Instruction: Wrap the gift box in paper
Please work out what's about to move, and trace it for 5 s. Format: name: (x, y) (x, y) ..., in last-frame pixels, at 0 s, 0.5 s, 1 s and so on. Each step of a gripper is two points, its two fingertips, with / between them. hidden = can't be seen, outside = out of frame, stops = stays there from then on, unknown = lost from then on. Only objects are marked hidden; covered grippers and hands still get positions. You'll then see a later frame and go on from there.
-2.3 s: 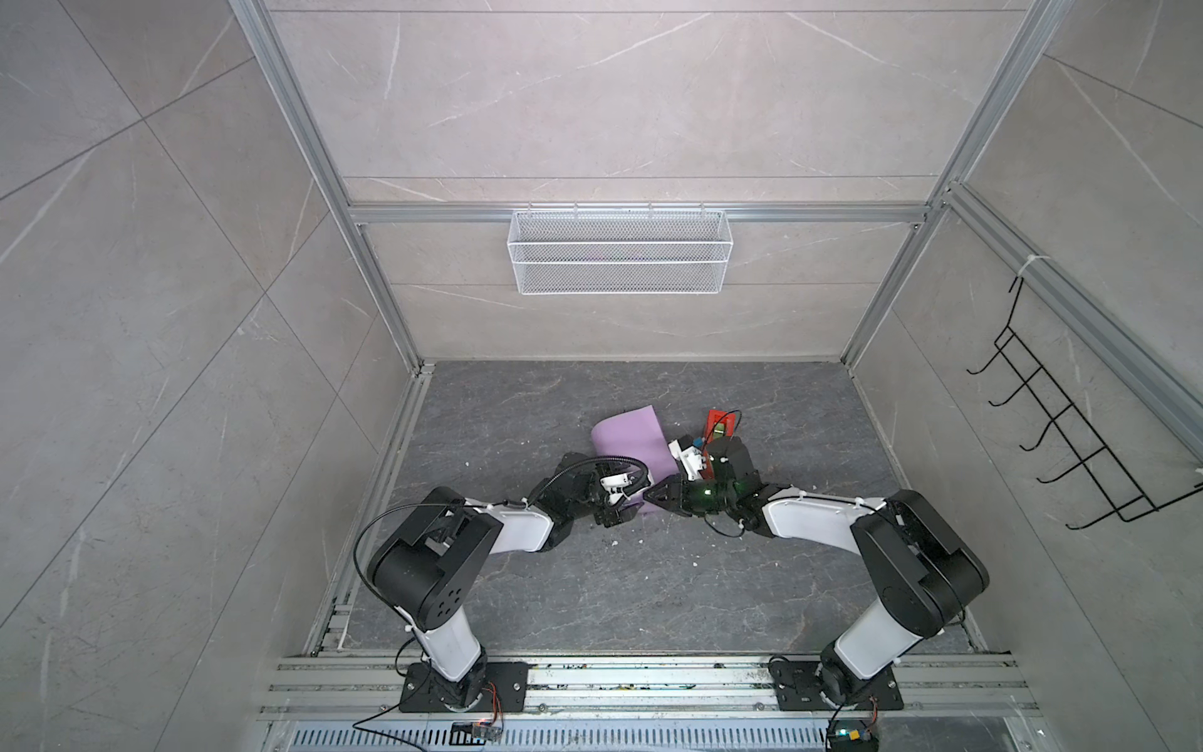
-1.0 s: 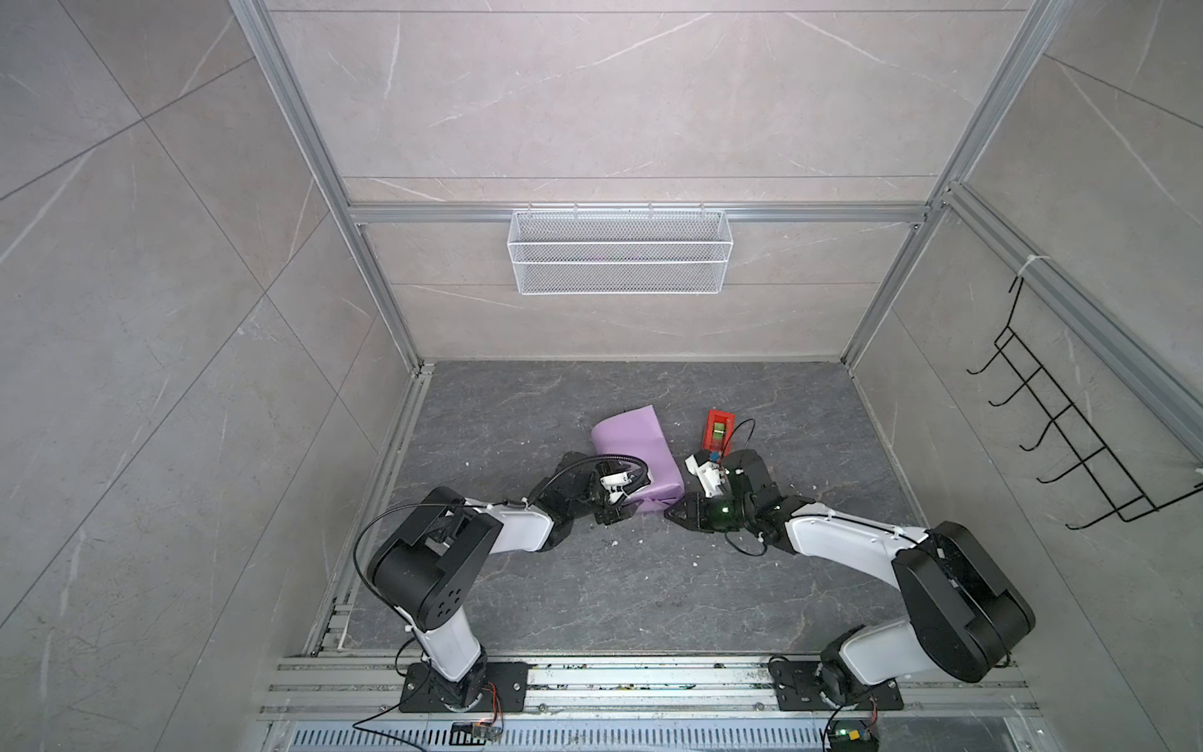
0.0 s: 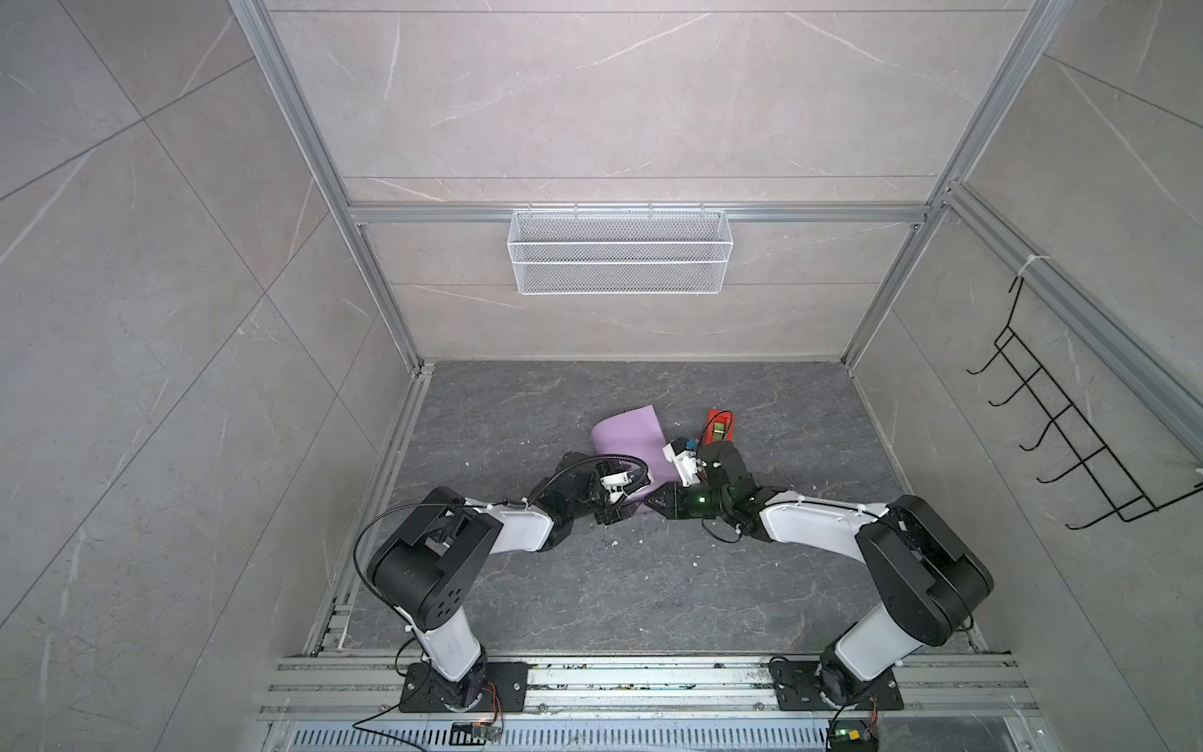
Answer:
left gripper: (641, 500)/(633, 509) (641, 500)/(633, 509) (641, 500)/(633, 509) (641, 500)/(633, 509) (641, 500)/(633, 509) (641, 500)/(633, 509) (640, 494)/(632, 504) (637, 479)/(627, 491) (633, 464)/(623, 478) (632, 452)/(621, 467) (634, 445)/(621, 460)
right gripper: (643, 496)/(645, 502) (646, 496)/(648, 502) (649, 496)/(650, 502) (656, 500)/(658, 506) (655, 499)/(657, 504) (659, 501)/(662, 507) (662, 498)/(667, 505) (654, 479)/(662, 489) (646, 461)/(657, 474) (642, 446)/(656, 462) (644, 439)/(660, 457)

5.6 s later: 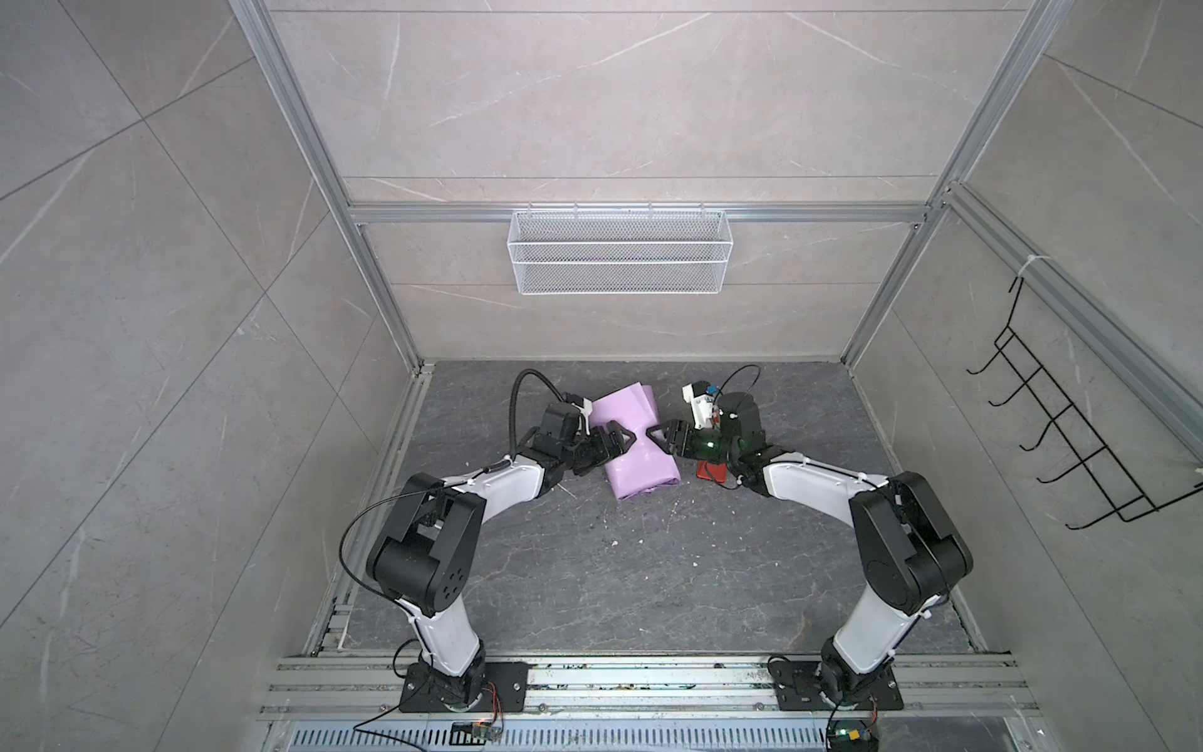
gift box in purple wrapping paper: (635, 442) (635, 446) (633, 455) (637, 464) stops
left gripper: (635, 436)/(622, 451) (635, 432)/(622, 451) (633, 440)/(620, 461) (630, 454)/(614, 475) (630, 459)/(613, 479) (625, 457)/(611, 478) (617, 453)/(607, 474) stops
right gripper: (647, 431)/(665, 451) (649, 436)/(667, 459) (649, 457)/(669, 479) (650, 468)/(672, 494) (653, 463)/(672, 490) (654, 455)/(668, 482) (657, 454)/(670, 482) (658, 453)/(671, 480) (663, 450)/(675, 479) stops

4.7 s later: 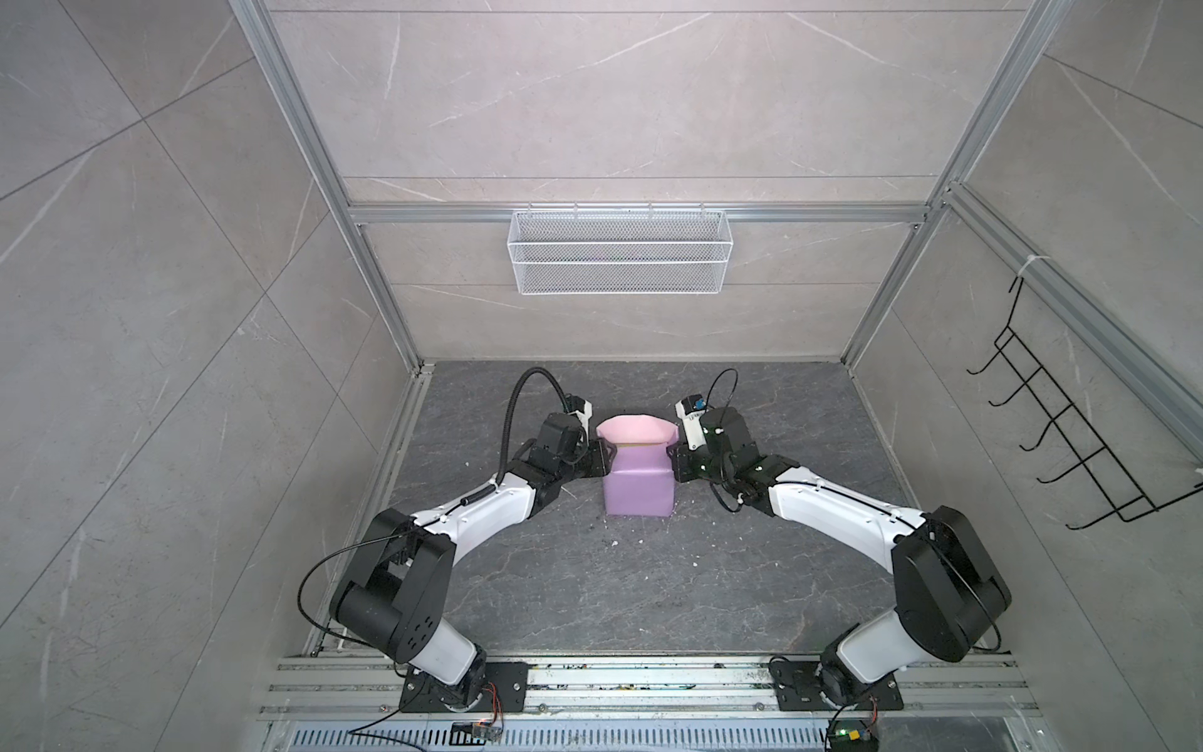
left gripper: (617, 447)/(609, 472) (617, 447)/(609, 472) (617, 447)/(609, 472) (617, 447)/(610, 472) (618, 447)/(610, 472) (619, 448)/(612, 472) (592, 447)/(586, 472) (573, 447)/(572, 469) (596, 449)/(597, 469) (612, 453)/(605, 476) (611, 461)/(600, 489)
right gripper: (667, 447)/(677, 478) (674, 445)/(685, 474) (698, 435)/(716, 460) (683, 437)/(702, 461) (666, 441)/(684, 463) (650, 445)/(670, 466) stops

